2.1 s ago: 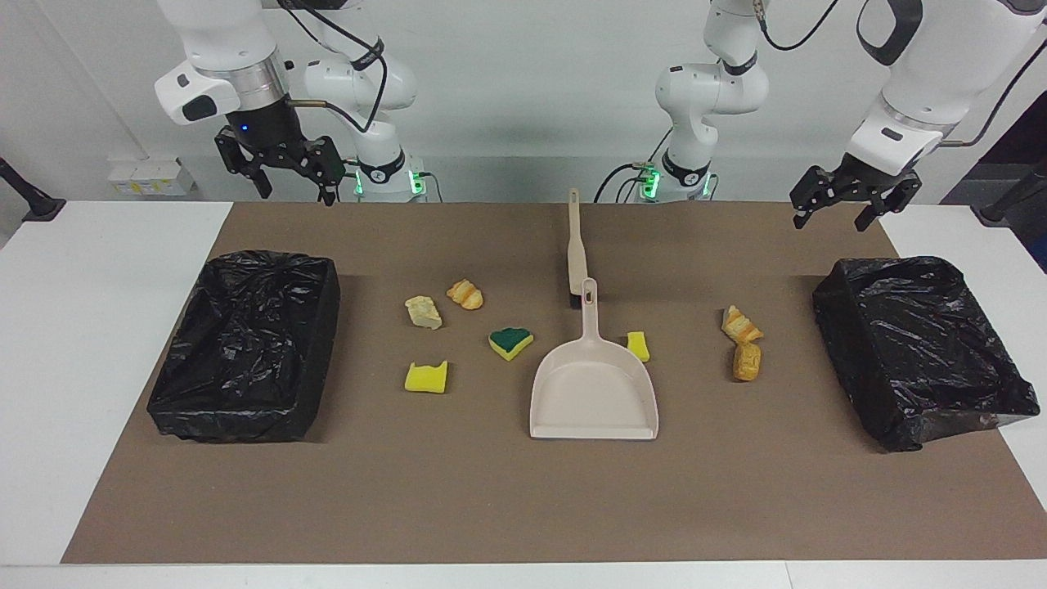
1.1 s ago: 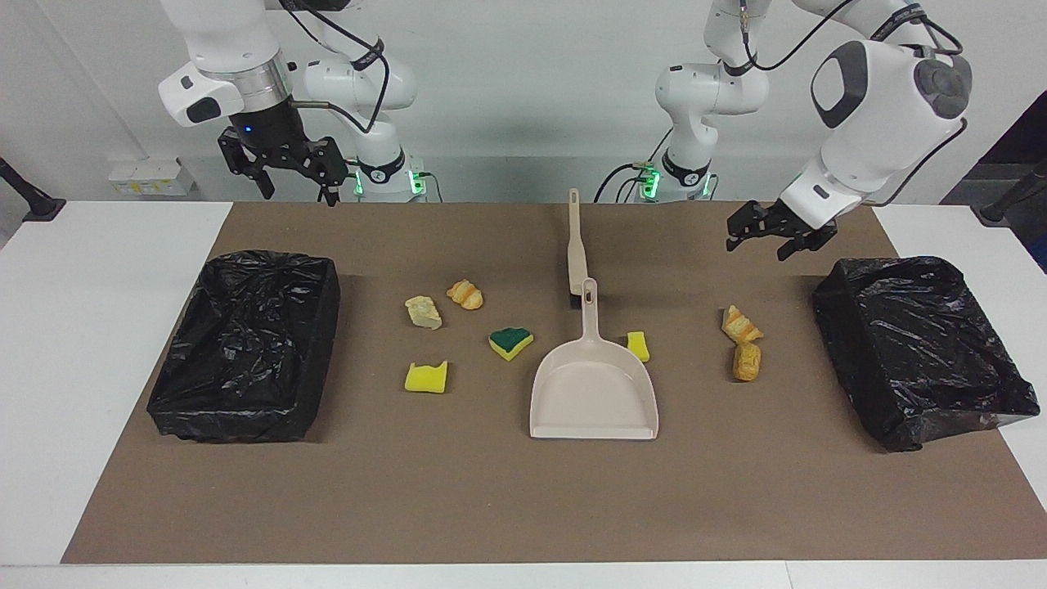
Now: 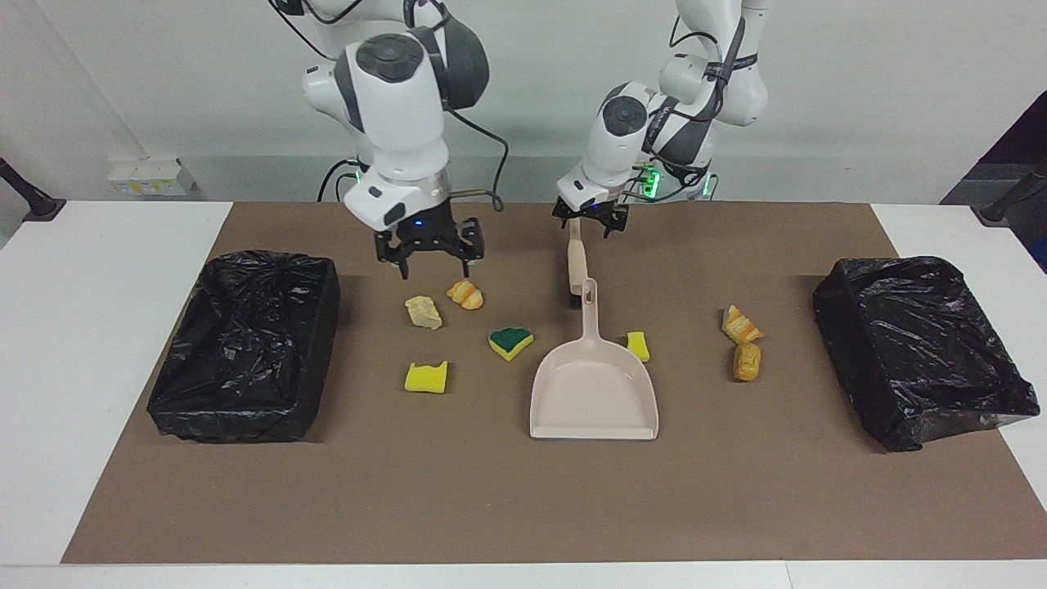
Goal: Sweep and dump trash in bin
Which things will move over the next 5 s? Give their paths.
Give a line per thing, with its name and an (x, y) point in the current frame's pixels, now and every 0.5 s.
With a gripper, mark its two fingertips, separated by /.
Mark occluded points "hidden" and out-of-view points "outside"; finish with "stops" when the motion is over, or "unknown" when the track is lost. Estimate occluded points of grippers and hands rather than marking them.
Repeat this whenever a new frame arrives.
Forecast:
beige dustpan: (592, 381) (592, 381) (592, 381) (592, 381) (592, 381) (592, 383) (587, 381) (568, 370) (553, 351) (543, 340) (551, 346)
beige hand brush with black bristles: (576, 254) (576, 254) hidden hidden hidden hidden hidden (618, 262) (665, 281) (745, 315) (777, 332)
robot's left gripper: (564, 227)/(603, 236) (559, 227)/(591, 233) (558, 223)/(585, 228) (561, 223)/(587, 227) (560, 222)/(580, 226) (568, 224)/(579, 225) (587, 230)/(598, 231) (608, 225)/(619, 225) (646, 242)/(658, 241) (718, 282)/(730, 280) (771, 294)/(784, 293)
robot's right gripper: (406, 276)/(461, 275) (507, 305)/(558, 303) (557, 322)/(604, 320) (567, 320)/(612, 318) (558, 323)/(597, 322) (573, 325)/(589, 324) (568, 321)/(583, 319) (504, 318)/(518, 310) (495, 317)/(503, 305) (482, 323)/(484, 310) (495, 340)/(495, 327)

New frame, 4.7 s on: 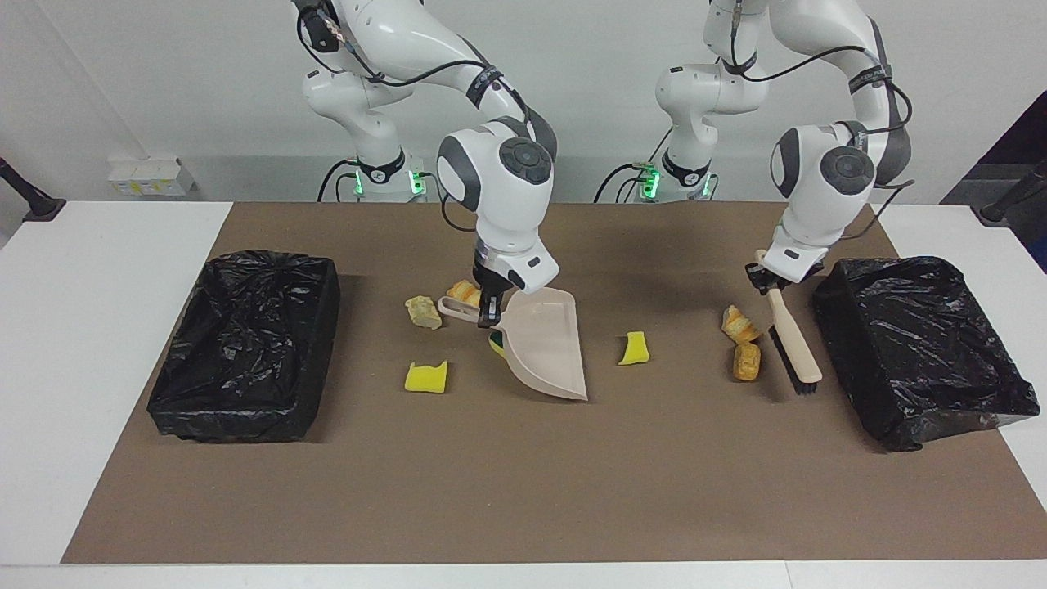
beige dustpan: (537, 340) (563, 350) (577, 347) stops
beige hand brush with black bristles: (787, 329) (769, 335) (736, 335) (670, 325) (639, 320) (680, 309) (732, 286) (726, 279) (678, 292) (673, 310) (692, 328)
small yellow sponge piece: (635, 347) (635, 347) (641, 345) (594, 353) (574, 359) stops
brown oval bread roll: (746, 362) (746, 362) (718, 362) (646, 353) (601, 334) (591, 322) (593, 322) (594, 322) (594, 322) (587, 326) (577, 331)
striped golden bread piece: (741, 324) (736, 324) (713, 319) (705, 316) (702, 314) (702, 314) (702, 314) (702, 314) (660, 321) (627, 326) (607, 328)
robot's left gripper: (760, 292)/(773, 290) (752, 300)/(764, 299) (706, 299)/(717, 300) (654, 290)/(666, 291) (611, 278)/(622, 281) (675, 277)/(687, 278) (706, 253)/(717, 247) (694, 248)/(703, 243) (649, 261)/(658, 258) (599, 277)/(609, 275) (648, 294)/(659, 291)
robot's right gripper: (483, 327)/(483, 314) (504, 347)/(504, 334) (524, 344)/(523, 331) stops

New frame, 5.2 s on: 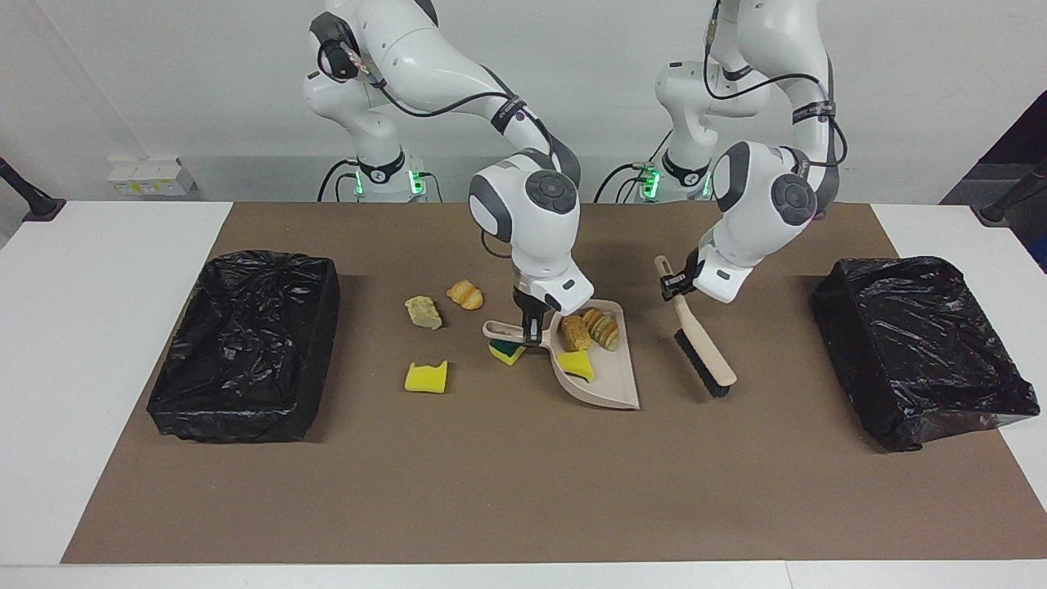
beige dustpan: (584, 352) (578, 352) (444, 308) (291, 296) (211, 299) (190, 303) (175, 294) (181, 284) (278, 305) (372, 342) (415, 357)
beige hand brush with black bristles: (699, 334) (708, 334) (648, 313) (601, 257) (596, 250) stops
small yellow sponge piece: (574, 365) (569, 365) (431, 319) (275, 308) (194, 308) (193, 325) (216, 355) (234, 376) stops
brown oval bread roll: (574, 332) (569, 330) (441, 283) (293, 273) (215, 275) (218, 289) (249, 310) (272, 326) hidden (272, 326) (272, 326)
striped golden bread piece: (600, 329) (597, 329) (474, 282) (330, 270) (253, 276) (252, 290) (284, 298) (308, 304) hidden (308, 304) (308, 304)
robot's left gripper: (666, 298)/(676, 295) (667, 293)/(678, 292) (618, 269)/(629, 268) (584, 227)/(594, 225) (575, 220)/(585, 219) (575, 223)/(593, 220) (603, 242)/(641, 239) (664, 277)/(707, 274) (734, 283)/(781, 283) (764, 252)/(818, 254) (764, 251)/(819, 253)
robot's right gripper: (528, 346)/(528, 334) (471, 316)/(474, 303) (354, 286)/(359, 273) (217, 278)/(225, 264) (123, 270)/(134, 258) (125, 277)/(134, 264) (108, 263)/(115, 248) (109, 236)/(118, 221) (228, 254)/(241, 243) (341, 278)/(359, 272) (469, 304)/(486, 304)

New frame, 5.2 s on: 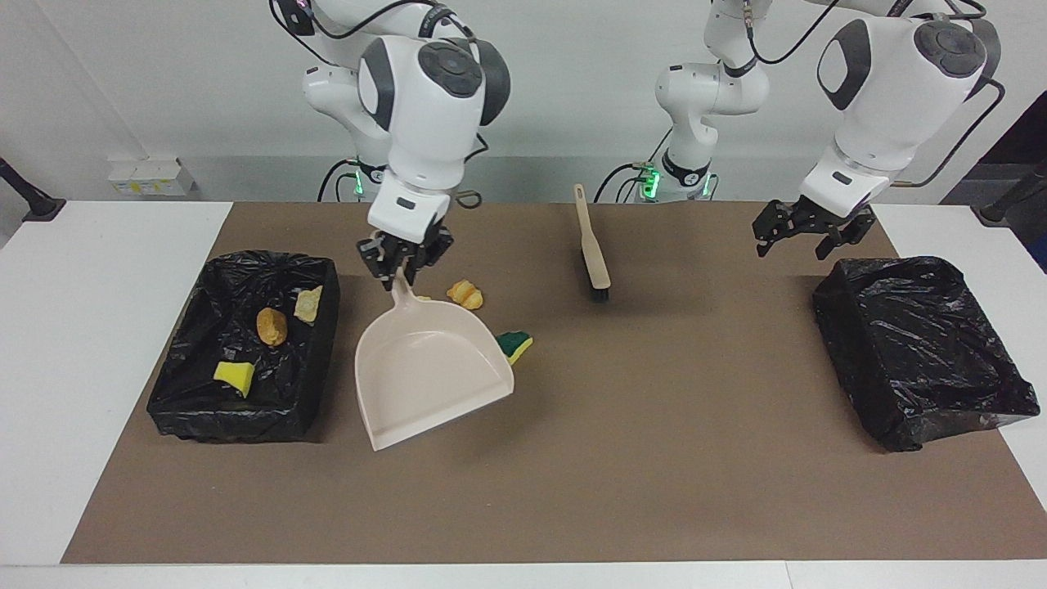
beige dustpan: (425, 360) (598, 380) (617, 381) (613, 381) (613, 381) (613, 381) (613, 381) (613, 381) (616, 380) (655, 393) (698, 406)
robot's left gripper: (764, 251)/(819, 253) (769, 251)/(824, 255) (772, 254)/(828, 259) (784, 257)/(839, 261) (769, 283)/(824, 288) (666, 331)/(715, 337) (588, 317)/(632, 322) (588, 314)/(623, 317) (597, 315)/(611, 315) (618, 319)/(632, 317) (693, 332)/(709, 333)
robot's right gripper: (502, 306)/(519, 307) (584, 316)/(599, 316) (598, 319)/(613, 319) (594, 323)/(614, 322) (577, 330)/(606, 330) (488, 303)/(544, 311) (372, 265)/(430, 276) (327, 230)/(383, 240) (316, 226)/(372, 236) (319, 227)/(375, 236) (372, 219)/(428, 223)

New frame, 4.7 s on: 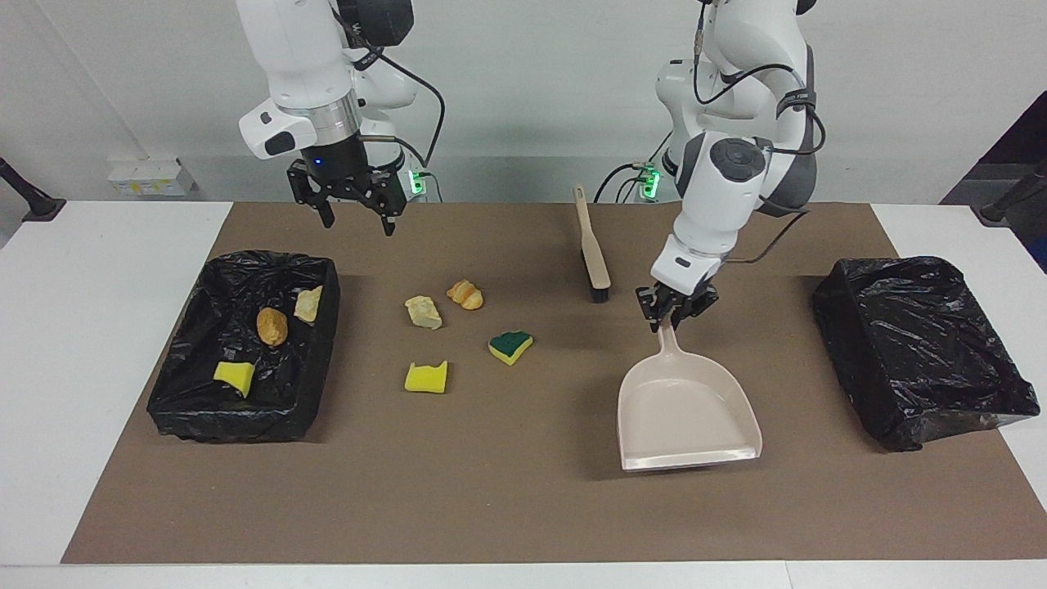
beige dustpan: (685, 404) (708, 408) (731, 407) (747, 385) (744, 359) (743, 355) (743, 355) (742, 355) (722, 355) (663, 347) (610, 337)
beige hand brush with black bristles: (592, 250) (592, 250) (592, 250) (592, 250) (592, 250) (592, 250) (588, 253) (547, 262) (488, 267) (427, 274) (400, 281)
robot's left gripper: (653, 328)/(668, 327) (722, 333)/(738, 336) (769, 326)/(785, 333) (802, 312)/(813, 323) (800, 310)/(810, 322) (799, 311)/(810, 322) (801, 311)/(811, 323) (801, 311)/(811, 323) (780, 318)/(789, 330) (721, 319)/(727, 331) (667, 309)/(672, 321)
robot's right gripper: (331, 225)/(387, 233) (414, 208)/(468, 210) (502, 187)/(549, 187) (551, 193)/(592, 192) (566, 211)/(602, 211) (567, 211)/(596, 210) (575, 217)/(586, 217) (549, 222)/(560, 223) (492, 227)/(503, 231) (442, 233)/(452, 239) (410, 239)/(420, 244)

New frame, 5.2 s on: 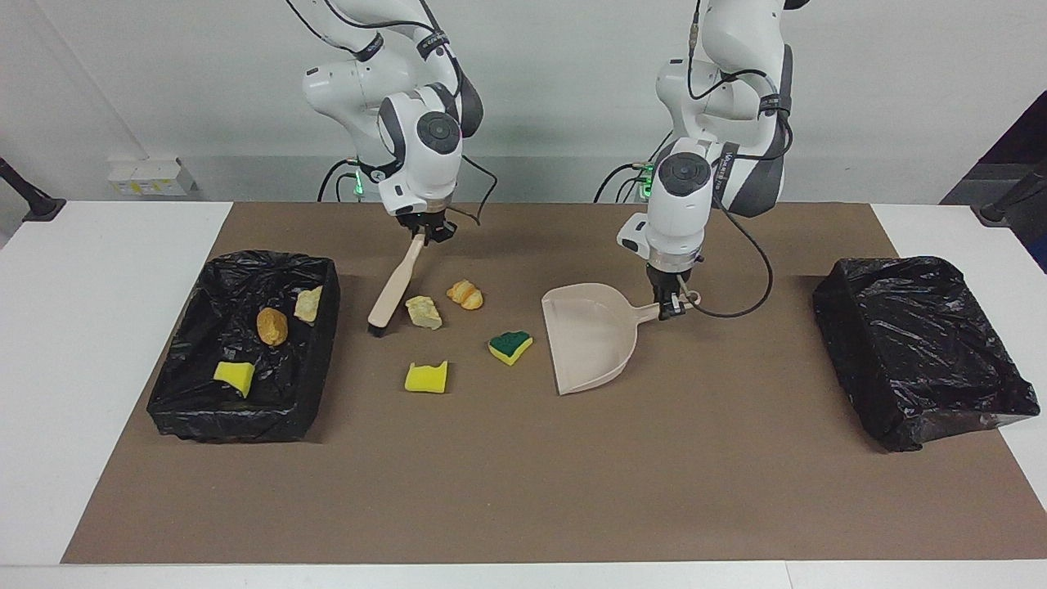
beige dustpan: (595, 334) (586, 327) (571, 318) (571, 319) (581, 326) (597, 334) stops
beige hand brush with black bristles: (396, 283) (421, 284) (494, 280) (533, 267) (535, 272) (459, 328) (393, 370) (380, 375) (497, 349) (532, 333) (561, 321)
pale bread chunk: (424, 311) (439, 315) (501, 321) (530, 327) (541, 332) (558, 340) (558, 340) (556, 340) (556, 345) (575, 345) (600, 339)
small golden croissant: (465, 294) (471, 295) (516, 300) (557, 304) (566, 311) (579, 317) (579, 318) (578, 319) (573, 321) (579, 321) (595, 317)
green and yellow sponge: (510, 347) (511, 347) (518, 346) (527, 350) (536, 357) (554, 368) (554, 368) (553, 370) (556, 375) (572, 375) (595, 366)
notched yellow sponge piece: (425, 378) (425, 378) (425, 378) (425, 378) (425, 378) (425, 378) (425, 378) (425, 378) (521, 343) (554, 323) (576, 317)
robot's left gripper: (660, 307)/(664, 318) (638, 299)/(641, 310) (634, 298)/(637, 310) (634, 301)/(637, 312) (642, 304)/(646, 316) (659, 309)/(664, 321) (660, 309)/(664, 321) (655, 308)/(661, 319) stops
robot's right gripper: (415, 239)/(426, 244) (462, 243)/(472, 247) (508, 241)/(519, 243) (537, 227)/(548, 228) (534, 231)/(546, 230) (453, 281)/(465, 281) (379, 319)/(393, 319) (393, 323)/(406, 322) (480, 305)/(492, 302) (527, 284)/(539, 281) (540, 276)/(552, 274)

